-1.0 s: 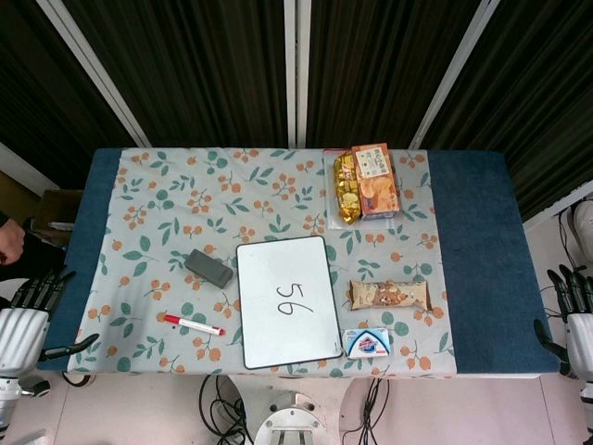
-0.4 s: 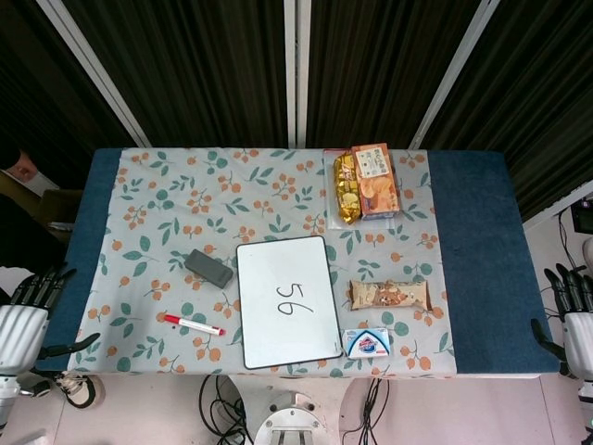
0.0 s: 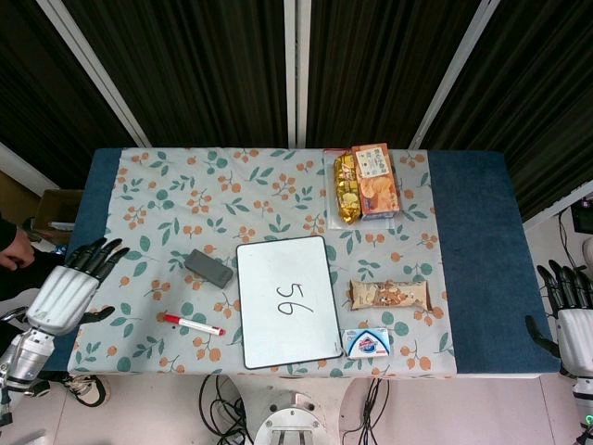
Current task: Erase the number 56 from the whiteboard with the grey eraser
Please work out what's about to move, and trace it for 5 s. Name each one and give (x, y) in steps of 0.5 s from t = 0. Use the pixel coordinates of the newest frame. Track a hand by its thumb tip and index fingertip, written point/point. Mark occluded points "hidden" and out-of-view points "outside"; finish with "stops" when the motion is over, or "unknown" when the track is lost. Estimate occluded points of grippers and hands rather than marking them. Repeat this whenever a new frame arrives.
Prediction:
grey eraser: (208, 268) (208, 268) (208, 268) (208, 268) (208, 268) (208, 268) (208, 269) (215, 272) (241, 295) (271, 322) (276, 308)
left robot hand: (114, 309)/(129, 249) (169, 291)/(196, 239) (191, 283)/(216, 247) (199, 284)/(225, 254) (203, 282)/(226, 257) (205, 281)/(224, 257) (206, 281)/(221, 258) (213, 285)/(227, 261) (237, 308)/(255, 285) (266, 334)/(286, 311) (273, 321)/(293, 298)
right robot hand: (528, 316)/(539, 266) (531, 315)/(542, 264) (540, 315)/(553, 265) (541, 314)/(553, 265) (541, 314)/(552, 264) (539, 314)/(549, 265) (538, 313)/(549, 264) (539, 312)/(550, 263) (548, 308)/(563, 258) (560, 303)/(580, 255) (563, 303)/(587, 256)
human hand: (20, 265)/(13, 268) (14, 282)/(5, 289) (15, 203)/(5, 206) (24, 210)/(16, 211) (9, 265)/(2, 271) outside outside (5, 215)/(1, 222) outside outside (13, 211)/(3, 212)

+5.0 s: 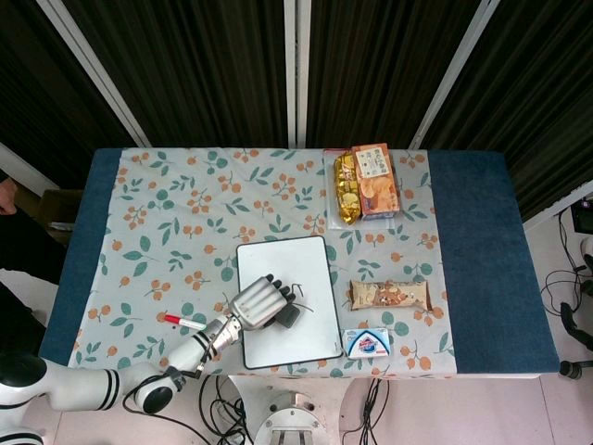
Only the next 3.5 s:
grey eraser: (276, 308) (284, 288) (280, 265) (300, 299) (304, 325) (261, 292) (190, 254) (175, 267)
left robot hand: (273, 321)/(293, 298) (281, 301)/(299, 277) (278, 279)/(294, 253) (297, 311)/(315, 287) (301, 337)/(321, 315) (260, 305)/(275, 280) (191, 268)/(197, 241) (176, 281)/(183, 254)
right robot hand: (563, 303)/(587, 256) (562, 303)/(586, 256) (562, 303)/(586, 256) (564, 304)/(588, 257) (566, 305)/(589, 257) (563, 304)/(585, 257) (549, 302)/(568, 254) (546, 302)/(562, 255)
human hand: (13, 211)/(3, 212) outside outside (14, 221)/(3, 223) (7, 233)/(1, 235) (7, 260)/(2, 263) (19, 228)/(10, 235) (22, 192)/(16, 197)

